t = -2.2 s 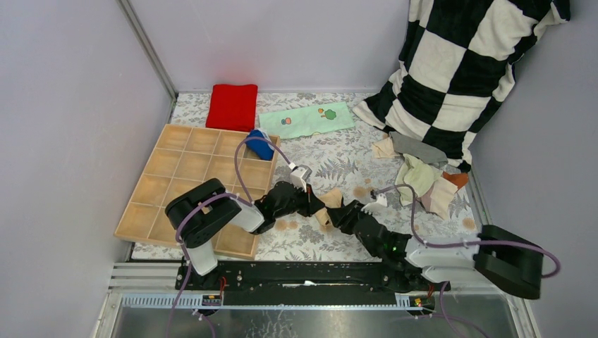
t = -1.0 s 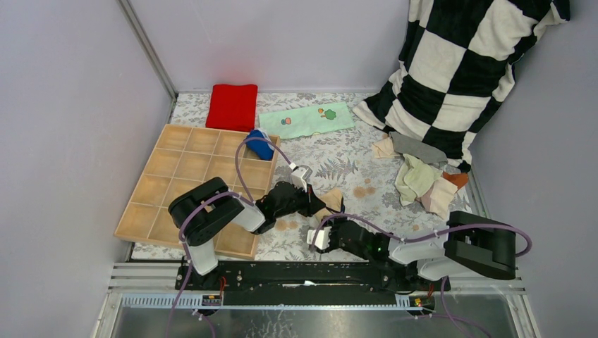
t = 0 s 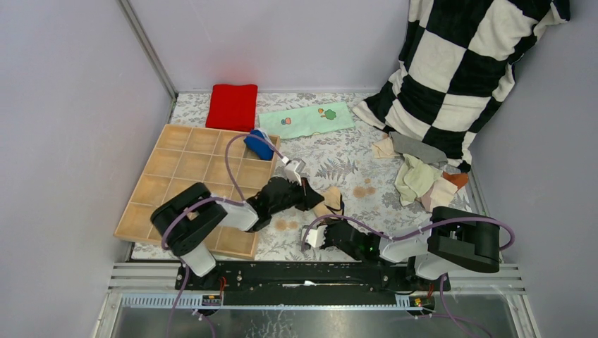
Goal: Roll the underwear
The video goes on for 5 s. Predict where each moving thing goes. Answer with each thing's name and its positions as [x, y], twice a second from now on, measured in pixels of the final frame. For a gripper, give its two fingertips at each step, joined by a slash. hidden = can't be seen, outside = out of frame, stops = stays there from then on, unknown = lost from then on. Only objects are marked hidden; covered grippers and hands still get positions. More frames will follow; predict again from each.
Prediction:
beige underwear: [328, 204] [313, 208] [300, 217] [302, 220] [305, 219] [310, 219] [313, 219] stops
robot's left gripper: [323, 195]/[323, 195] [302, 178]/[305, 178] [293, 188]/[294, 188] [296, 195]/[296, 195] [297, 200]/[297, 200] [305, 210]/[305, 210] [311, 214]/[311, 214] [313, 209]/[313, 209] stops
robot's right gripper: [325, 218]/[325, 218] [309, 225]/[309, 225] [301, 235]/[301, 235] [302, 235]/[302, 235] [305, 233]/[305, 233] [312, 229]/[312, 229] [317, 229]/[317, 229] [318, 229]/[318, 229] [315, 227]/[318, 228] [314, 223]/[324, 221] [317, 229]/[327, 220]

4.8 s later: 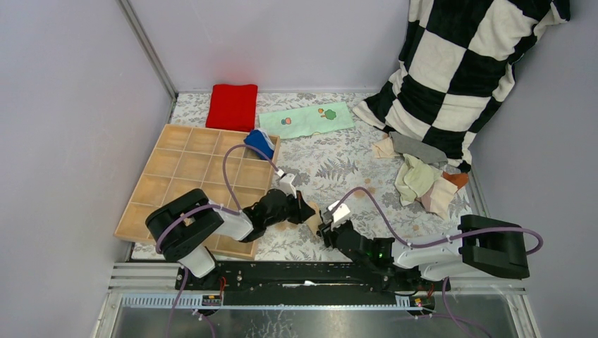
robot's right gripper: [319, 226]/[330, 218] [308, 225]/[317, 215] [307, 230]/[311, 224] [312, 226]/[312, 226] [314, 228]/[314, 228] [315, 228]/[315, 228] [314, 228]/[325, 225] [324, 222]/[340, 216] [316, 226]/[333, 218] [312, 224]/[328, 217] [313, 222]/[322, 217]

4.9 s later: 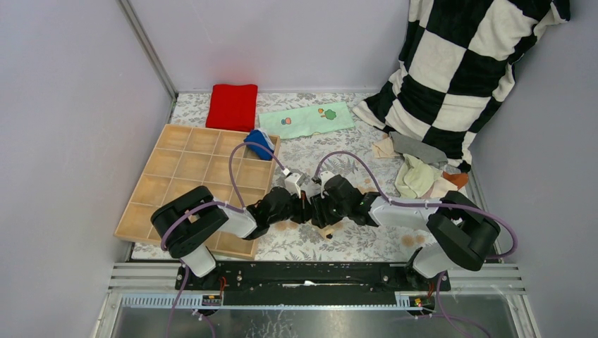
beige underwear: [325, 224] [324, 223] [326, 221] [290, 177] [259, 168] [249, 169] stops
robot's left gripper: [318, 211]/[318, 211] [314, 204]/[314, 204] [293, 178]/[295, 178] [237, 175]/[258, 174] [205, 177]/[232, 173] [203, 181]/[229, 177] [204, 184]/[230, 180] [205, 185]/[231, 182] [204, 186]/[230, 182] [207, 186]/[233, 182] [211, 186]/[237, 182]
robot's right gripper: [313, 222]/[322, 217] [317, 219]/[317, 219] [321, 217]/[321, 217] [289, 173]/[289, 173] [249, 163]/[250, 163] [249, 165]/[249, 165] [253, 173]/[254, 171] [249, 177]/[259, 165] [248, 171]/[265, 154] [295, 171]/[317, 162] [350, 176]/[377, 172]

